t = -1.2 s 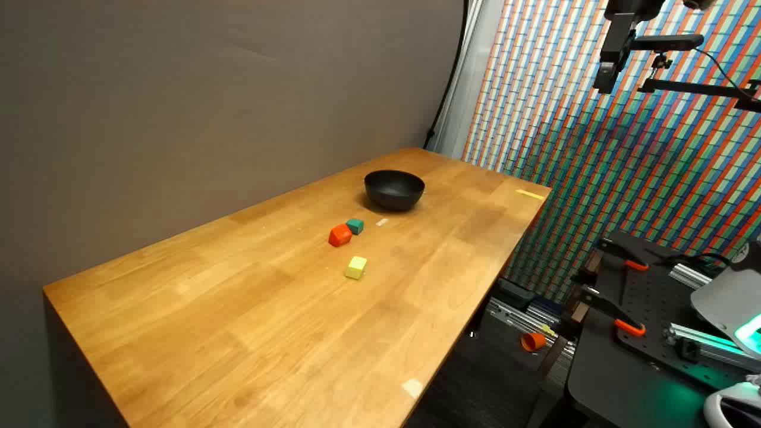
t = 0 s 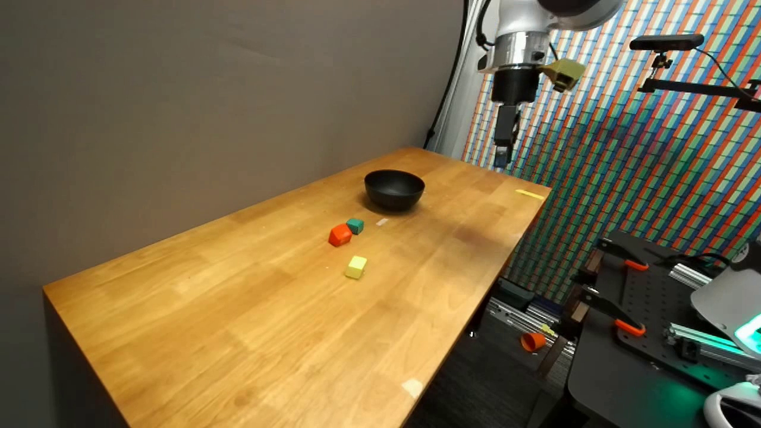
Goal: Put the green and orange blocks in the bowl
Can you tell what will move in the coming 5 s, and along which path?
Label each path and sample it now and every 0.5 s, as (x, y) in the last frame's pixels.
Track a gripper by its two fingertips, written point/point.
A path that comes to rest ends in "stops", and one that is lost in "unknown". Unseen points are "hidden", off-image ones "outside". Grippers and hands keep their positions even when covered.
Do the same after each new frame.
green block: (354, 226) (354, 226) (354, 226) (355, 225) (361, 213) (375, 184) (389, 155) (390, 184) (390, 194) stops
gripper: (506, 162)/(502, 167) (440, 195)/(433, 206) (394, 217)/(383, 233) (369, 218)/(357, 239) (360, 217)/(351, 231) (366, 206)/(361, 214) (392, 151)/(386, 161) (403, 162)/(388, 179) (366, 197)/(351, 210) (350, 233)/(340, 250) (339, 230)/(333, 253)

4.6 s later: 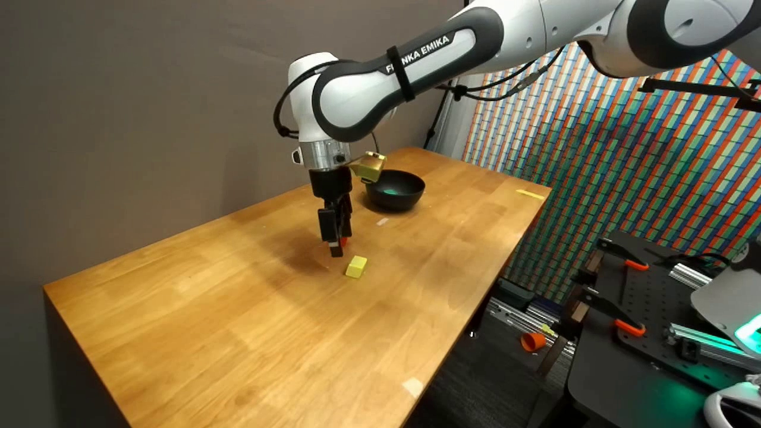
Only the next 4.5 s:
orange block: (337, 238) (328, 230) (322, 226) (322, 225) (329, 214) (342, 194) (383, 179) (400, 179) (399, 188) (398, 195)
gripper: (347, 235)/(338, 254) (338, 228)/(332, 252) (329, 209)/(324, 233) (329, 211)/(324, 236) (327, 224)/(325, 237) (345, 199)/(342, 209) (392, 156)/(386, 165) (432, 155)/(419, 170) (461, 150)/(446, 156) (484, 139)/(468, 143)

